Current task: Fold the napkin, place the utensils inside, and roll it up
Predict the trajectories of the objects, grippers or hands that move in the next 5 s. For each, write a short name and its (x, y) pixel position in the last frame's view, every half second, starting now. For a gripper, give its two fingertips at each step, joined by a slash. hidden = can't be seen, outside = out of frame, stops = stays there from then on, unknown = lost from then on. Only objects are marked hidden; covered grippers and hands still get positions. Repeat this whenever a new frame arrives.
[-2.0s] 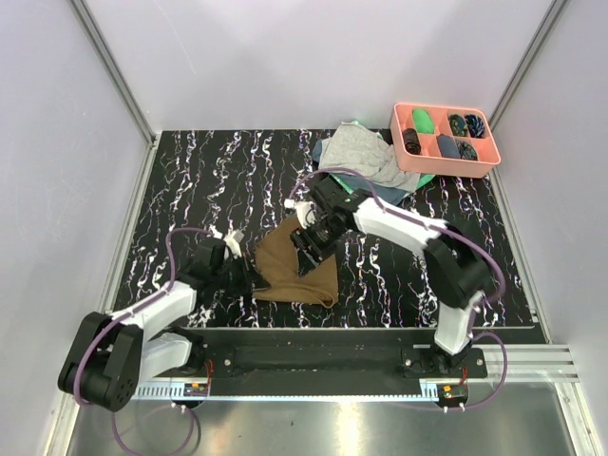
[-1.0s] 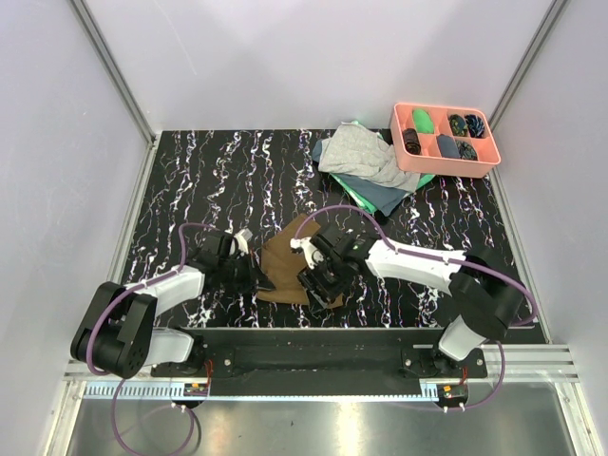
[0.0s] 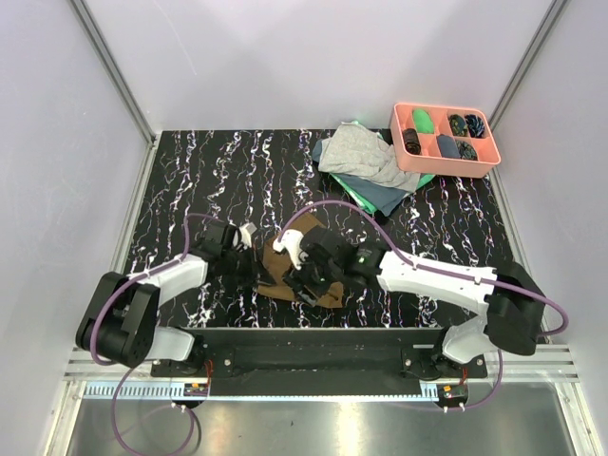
brown cloth napkin: (301, 265) (302, 266) (302, 267) (301, 271) (299, 276) (298, 279) (298, 278) (298, 271) (299, 269) (299, 272) (299, 275)
robot's left gripper: (274, 283)/(274, 283) (275, 285)/(275, 285) (274, 285)/(274, 285) (259, 280)/(271, 274) (250, 273)/(265, 268) (258, 284)/(270, 281) (264, 281)/(264, 281) (263, 277)/(263, 277) (265, 274)/(265, 274) (264, 274)/(266, 273) (235, 271)/(257, 262)
robot's right gripper: (296, 297)/(306, 280) (285, 304)/(292, 286) (287, 301)/(290, 291) (288, 297)/(290, 294) (284, 305)/(285, 305) (283, 304)/(283, 304) (282, 301)/(284, 301) (283, 279)/(292, 269) (279, 302)/(286, 281) (283, 296)/(286, 288) (282, 294)/(283, 291)

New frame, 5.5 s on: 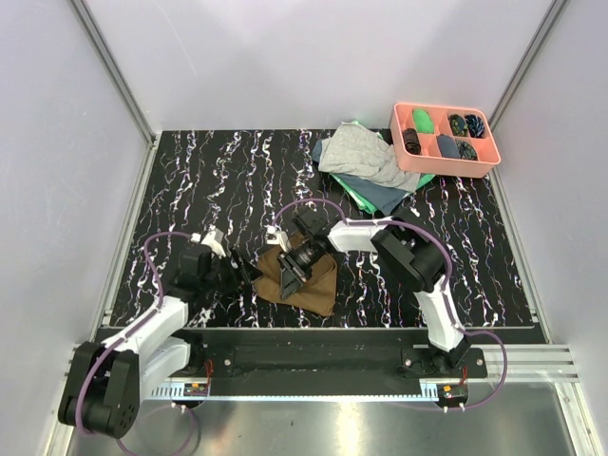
robot's left gripper: (245, 279)/(261, 273) (255, 277)/(262, 274) (262, 275)/(262, 275) (262, 276)/(262, 276) (262, 276)/(262, 276) (248, 274)/(265, 268) (247, 279)/(263, 273) (260, 275)/(267, 272) stops
robot's right gripper: (282, 299)/(283, 297) (283, 296)/(284, 296) (284, 286)/(289, 284) (279, 303)/(286, 280) (290, 296)/(294, 280) (292, 292)/(294, 288) (290, 297)/(291, 296) (289, 300)/(289, 299) (288, 287)/(294, 281) (283, 305)/(291, 284) (282, 299)/(285, 291)

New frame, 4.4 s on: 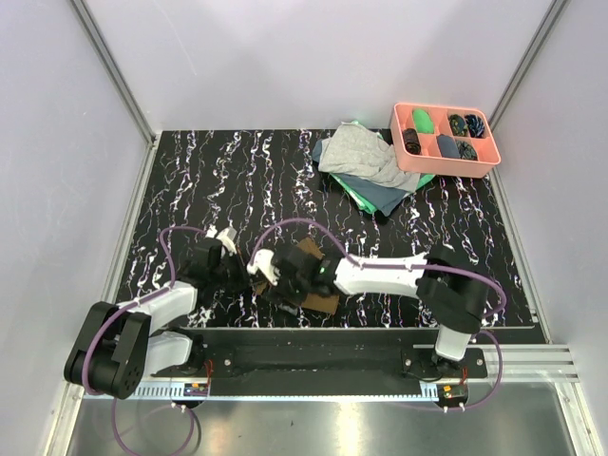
brown cloth napkin: (301, 280) (300, 282) (302, 282) (304, 288) (305, 288) (306, 287) (306, 287) (306, 286) (305, 289) (306, 294) (306, 294)
robot's left gripper: (264, 278)/(264, 278) (264, 278)/(264, 278) (252, 276)/(267, 271) (253, 278)/(265, 274) (263, 278)/(269, 276) (269, 278)/(269, 278) (270, 277)/(270, 277) (271, 277)/(271, 277) (260, 276)/(270, 273) stops
robot's right gripper: (282, 305)/(289, 285) (283, 300)/(286, 290) (283, 294)/(286, 289) (285, 299)/(286, 297) (287, 298)/(288, 297) (287, 295)/(291, 294) (283, 286)/(294, 269) (290, 302)/(297, 286) (291, 295)/(295, 289) (289, 300)/(291, 298) (290, 299)/(292, 298)

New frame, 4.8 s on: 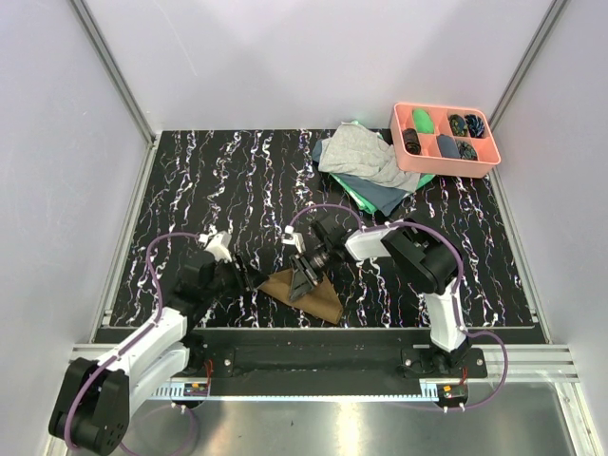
robot's left gripper: (256, 278)/(267, 276) (262, 278)/(271, 277) (269, 279)/(269, 279) (269, 279)/(269, 279) (269, 279)/(269, 279) (259, 277)/(275, 273) (259, 280)/(271, 277) (270, 281)/(270, 281) (269, 279)/(269, 279) (270, 278)/(270, 278) (263, 269)/(275, 265)
robot's right gripper: (290, 299)/(292, 298) (291, 299)/(292, 298) (291, 290)/(298, 283) (288, 308)/(299, 284) (290, 307)/(298, 286) (291, 297)/(295, 292) (289, 302)/(291, 300) (288, 302)/(294, 299) (286, 296)/(297, 277) (289, 303)/(298, 281) (289, 291)/(293, 283)

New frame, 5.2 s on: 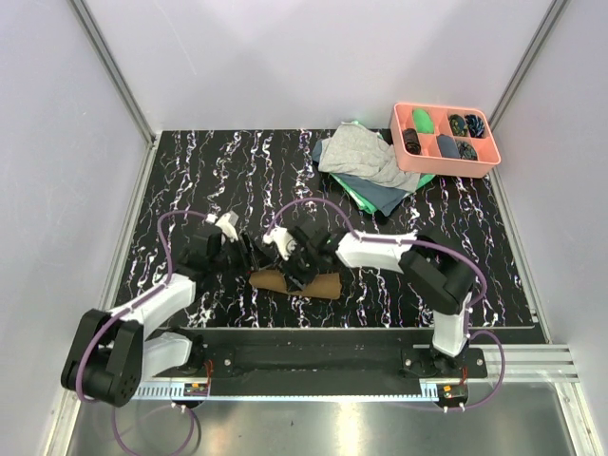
brown cloth napkin: (297, 284) (299, 290) (303, 289) (305, 285) (306, 281) (307, 279) (310, 274) (313, 257) (313, 245) stops
robot's left gripper: (259, 264)/(272, 260) (260, 269)/(271, 267) (270, 273)/(273, 272) (273, 270)/(273, 270) (275, 265)/(275, 265) (275, 262)/(278, 261) (257, 245)/(274, 238) (250, 245)/(269, 236) (242, 239)/(264, 233) (231, 230)/(256, 231) (216, 221)/(243, 225)
robot's right gripper: (289, 290)/(293, 283) (290, 294)/(293, 291) (293, 293)/(296, 293) (294, 280)/(304, 273) (296, 294)/(307, 269) (296, 287)/(304, 272) (299, 278)/(306, 273) (304, 259)/(315, 258) (297, 235)/(321, 236) (309, 209)/(335, 205) (360, 222)/(389, 220)

